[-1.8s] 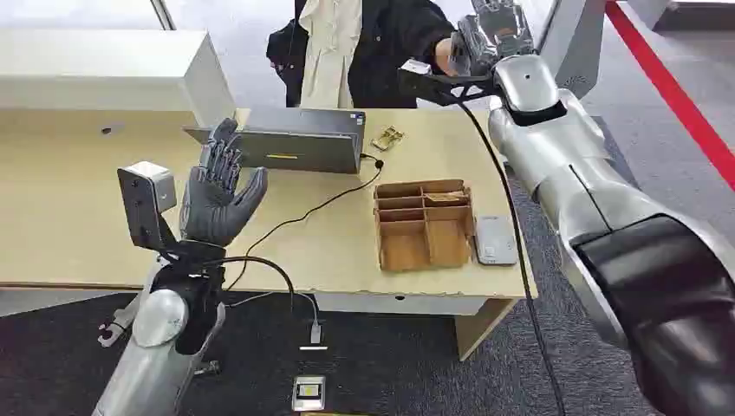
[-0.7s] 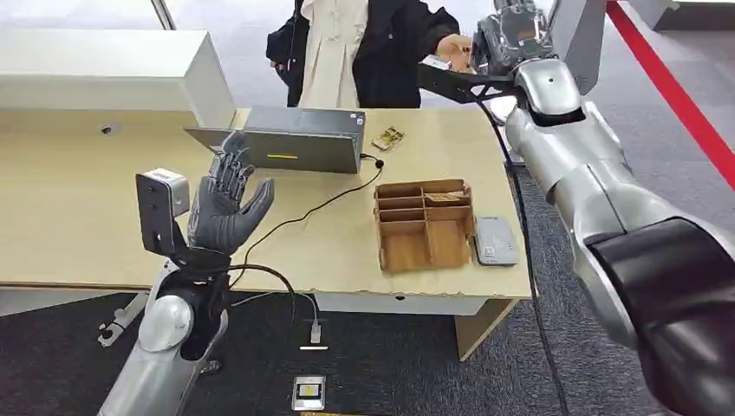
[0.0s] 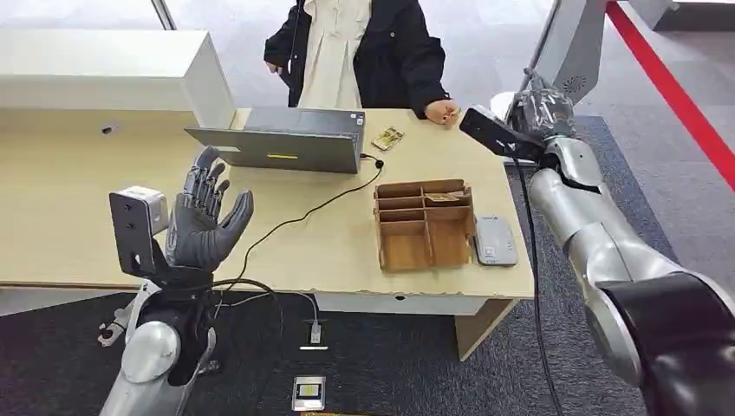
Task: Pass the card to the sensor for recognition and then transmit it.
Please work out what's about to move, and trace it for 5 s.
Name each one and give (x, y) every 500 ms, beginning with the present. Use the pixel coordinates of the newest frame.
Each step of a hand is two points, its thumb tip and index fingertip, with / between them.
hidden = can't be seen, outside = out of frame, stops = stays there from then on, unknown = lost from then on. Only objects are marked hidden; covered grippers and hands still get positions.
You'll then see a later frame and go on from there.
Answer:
white card: (529, 76) (540, 113) (541, 150) (532, 180) (521, 196) (512, 202) (512, 202) (514, 205) (514, 208) (512, 209) (522, 163)
left robot hand: (247, 192)/(214, 147) (237, 195)/(203, 151) (232, 197)/(198, 152) (230, 200)/(197, 152) (230, 201)/(199, 151) (230, 200)/(200, 149) (231, 199)/(202, 149) (230, 196)/(199, 145) (230, 196)/(199, 145) stops
right robot hand: (517, 97)/(531, 76) (526, 133)/(540, 116) (526, 166)/(541, 154) (517, 196)/(532, 184) (508, 211)/(521, 200) (501, 216)/(513, 207) (500, 214)/(513, 206) (502, 218)/(515, 210) (502, 221)/(515, 213) (500, 222)/(513, 214) (508, 178)/(522, 167)

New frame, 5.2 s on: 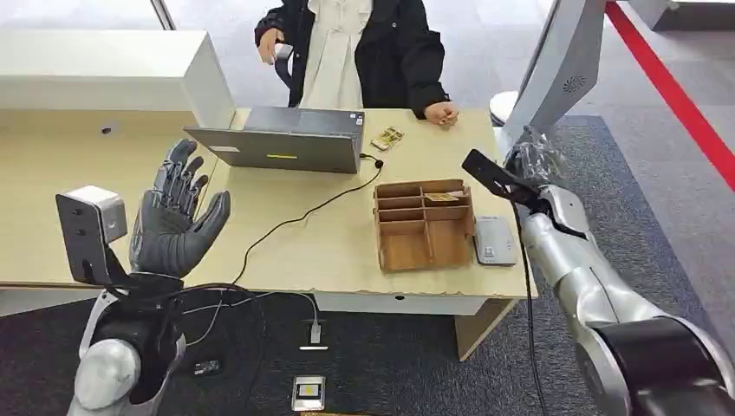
white card: (528, 132) (543, 44) hidden hidden hidden (489, 29) (457, 43) (420, 95) (416, 111) (418, 113) (421, 118)
left robot hand: (224, 192)/(192, 141) (233, 182)/(199, 129) (255, 182)/(227, 128) (267, 184)/(240, 130) (270, 180)/(244, 128) (272, 172)/(248, 121) (272, 170)/(245, 121) (265, 176)/(237, 132) (248, 190)/(218, 145) (240, 188)/(209, 140) (232, 188)/(202, 138)
right robot hand: (513, 149)/(528, 136) (528, 67)/(544, 45) (512, 23)/(530, 13) (510, 14)/(528, 0) (512, 28)/(529, 0) (511, 43)/(529, 0) (506, 43)/(530, 0) (469, 68)/(498, 0) (425, 130)/(449, 57) (411, 157)/(432, 88) (391, 192)/(399, 145)
human hand on the left: (283, 39)/(273, 62) outside outside outside outside outside outside outside (333, 93)/(326, 107) (331, 105)/(325, 115) (330, 104)/(323, 114)
human hand on the right: (457, 111)/(450, 121) (479, 61)/(477, 88) (470, 54)/(482, 85) (488, 51)/(503, 78) (496, 51)/(507, 72) (485, 49)/(492, 66) (453, 54)/(461, 66) (424, 97)/(434, 109) (416, 114)/(425, 123) stops

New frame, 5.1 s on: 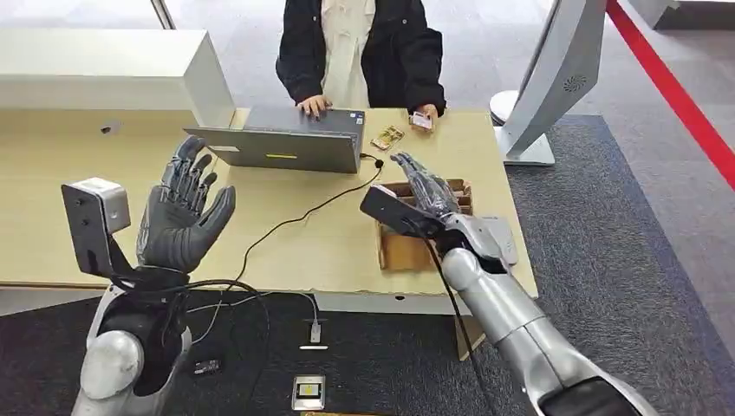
white card: (421, 120) (420, 120) (407, 126) (393, 132) stops
left robot hand: (231, 187)/(201, 138) (230, 187)/(200, 136) (232, 188)/(201, 135) (234, 188)/(203, 135) (235, 184)/(204, 130) (233, 174)/(200, 123) (231, 172)/(197, 122) (229, 171)/(195, 122) (229, 176)/(194, 127) (232, 178)/(197, 130) (235, 182)/(201, 133)
right robot hand: (387, 199)/(393, 156) (386, 202)/(392, 159) (404, 204)/(414, 159) (421, 206)/(437, 160) (428, 205)/(443, 158) (431, 200)/(444, 150) (426, 195)/(439, 145) (423, 198)/(434, 147) (424, 201)/(435, 151) (429, 201)/(439, 153) (435, 197)/(445, 163)
human hand on the left: (330, 103)/(323, 114) (281, 84)/(283, 95) (290, 87)/(289, 96) (299, 89)/(295, 96) stops
human hand on the right: (418, 113)/(430, 125) (417, 113)/(426, 125) (402, 118)/(413, 130) (388, 123)/(399, 136) stops

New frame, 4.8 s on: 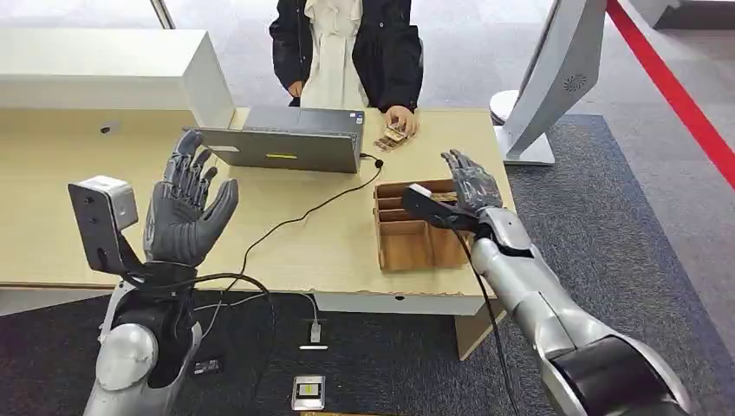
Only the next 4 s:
left robot hand: (233, 180)/(199, 131) (237, 184)/(206, 137) (234, 182)/(203, 135) (237, 181)/(207, 134) (247, 181)/(218, 131) (256, 181)/(229, 129) (265, 184)/(240, 132) (265, 182)/(242, 133) (264, 172)/(241, 126)
right robot hand: (433, 200)/(442, 154) (439, 193)/(449, 176) (441, 189)/(449, 169) (444, 166)/(451, 144) (449, 114)/(456, 91) (454, 63)/(462, 37) (469, 55)/(477, 29) (483, 64)/(490, 39) (490, 82)/(502, 29)
human hand on the left: (302, 90)/(297, 97) (302, 90)/(297, 97) (302, 90)/(297, 97) (298, 89)/(294, 95) (290, 86)/(286, 91) (281, 83)/(277, 87) stops
human hand on the right: (389, 122)/(401, 131) (389, 123)/(402, 131) (386, 124)/(400, 133) (393, 113)/(407, 123) (413, 83)/(429, 95) (433, 53)/(452, 68) (452, 47)/(468, 63) (469, 53)/(481, 70) (474, 56)/(483, 71)

